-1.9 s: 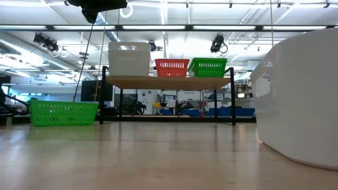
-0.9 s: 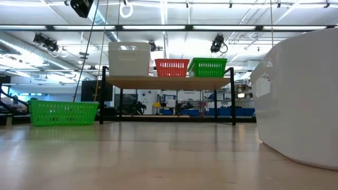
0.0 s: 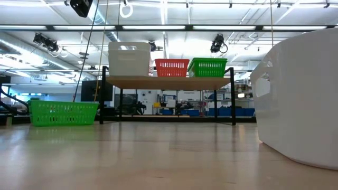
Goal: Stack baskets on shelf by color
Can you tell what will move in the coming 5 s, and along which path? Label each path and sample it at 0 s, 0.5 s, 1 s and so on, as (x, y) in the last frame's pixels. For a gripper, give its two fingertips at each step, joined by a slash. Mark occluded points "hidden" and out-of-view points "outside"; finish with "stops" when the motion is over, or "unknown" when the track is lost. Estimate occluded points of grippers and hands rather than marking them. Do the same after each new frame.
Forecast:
red plastic basket: hidden hidden hidden hidden hidden hidden hidden hidden hidden (251, 25) (192, 24)
white plastic bin: (305, 99) (304, 99) (294, 102) stops
robot's right gripper: outside outside (295, 105)/(295, 99) (307, 64)/(301, 63) outside outside outside outside outside (243, 8)/(243, 8) (190, 14)/(190, 14)

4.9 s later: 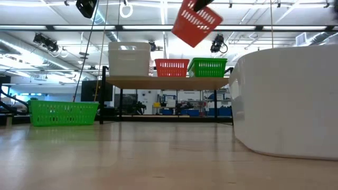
red plastic basket: (195, 23) (178, 27) (169, 39) (172, 49) (174, 49) (177, 50) (175, 59) (175, 66) stops
robot's left gripper: outside (128, 1)/outside (130, 7)/(130, 4) (127, 14)/(127, 11) (127, 14)/(127, 11) (127, 13)/(127, 10) (127, 13)/(127, 10) (127, 14)/(126, 10) (118, 22)/(116, 18) outside (46, 53)/(44, 53)
robot's right gripper: (195, 12)/(195, 12) (175, 17)/(175, 17) (166, 30)/(166, 30) (168, 44)/(168, 44) (169, 43)/(169, 43) (172, 44)/(172, 45) (172, 44)/(172, 45) (175, 40)/(175, 42) (180, 32)/(179, 37) (163, 58)/(161, 61) (199, 59)/(197, 63)

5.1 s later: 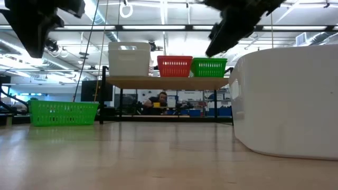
green plastic basket: (63, 113) (63, 113) (63, 113) (63, 113) (63, 113) (63, 113) (84, 109) (127, 92) (146, 104) (152, 114) (152, 114)
robot's left gripper: (41, 58)/(38, 58) (33, 73)/(24, 74) (27, 85)/(9, 87) (43, 89)/(25, 91) (39, 98)/(22, 98) (40, 112)/(29, 114) (52, 111)/(51, 111) (120, 81)/(120, 81) (134, 92)/(136, 88) (105, 72)/(97, 71) (119, 83)/(105, 87)
robot's right gripper: (209, 55)/(206, 58) (232, 48)/(228, 52) (231, 50)/(228, 53) (234, 53)/(230, 57) (235, 52)/(231, 55) (237, 49)/(233, 53) (237, 48)/(233, 52) (236, 48)/(232, 52) (235, 45)/(230, 49) (234, 43)/(229, 47) (233, 42)/(229, 47)

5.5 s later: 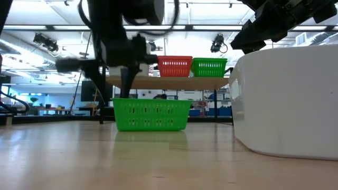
green plastic basket: (152, 114) (157, 103) (162, 93) (168, 101) (174, 108) (179, 115) (177, 115) (175, 112) (175, 107) (188, 20) (205, 16)
robot's left gripper: (126, 101)/(109, 105) (120, 111)/(119, 112) (159, 87)/(159, 87) (172, 85)/(171, 83) (139, 71)/(136, 71) (143, 27)/(142, 19) (139, 0)/outside outside stops
robot's right gripper: (234, 43)/(230, 47) (234, 44)/(230, 48) (228, 31)/(224, 36) (209, 44)/(205, 48) (203, 47)/(200, 54) (171, 65)/(172, 69) (163, 101)/(167, 102) (170, 114)/(173, 113) (173, 103)/(173, 103) (187, 11)/(187, 11) (204, 10)/(204, 10)

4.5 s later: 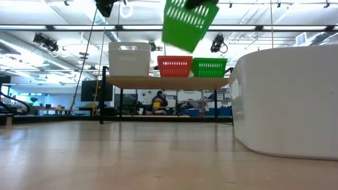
green plastic basket: (188, 20) (205, 16) (208, 42) (207, 49) (208, 57) (210, 59) (210, 61) (210, 63) stops
robot's left gripper: outside outside outside outside outside outside outside outside outside (135, 2)/outside (129, 1)/outside
robot's right gripper: (187, 11)/(187, 11) (204, 10)/(204, 10) (209, 39)/(209, 39) (209, 45)/(208, 45) (209, 58)/(209, 58) (210, 55)/(210, 55) (210, 54)/(209, 55) (209, 53)/(209, 53) (213, 42)/(211, 45) (279, 17)/(264, 25) outside

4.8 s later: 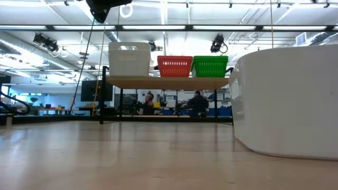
white plastic bin: (293, 102) (293, 102) (293, 102) (277, 102) (223, 87) (172, 107) (155, 106) (155, 106) (155, 106) (155, 106) (150, 80)
robot's left gripper: outside (130, 7)/outside (137, 13)/(136, 1) (135, 8)/outside (136, 6)/outside outside outside (144, 19)/(145, 9) (142, 75)/(144, 75) (139, 86)/(142, 85) (147, 107)/(148, 108)
robot's right gripper: outside outside outside outside (252, 55)/(252, 55) (171, 83)/(171, 84) (146, 36)/(144, 44) (254, 65)/(245, 70) (318, 56)/(303, 62) (327, 46)/(311, 52) (304, 42)/(292, 47)

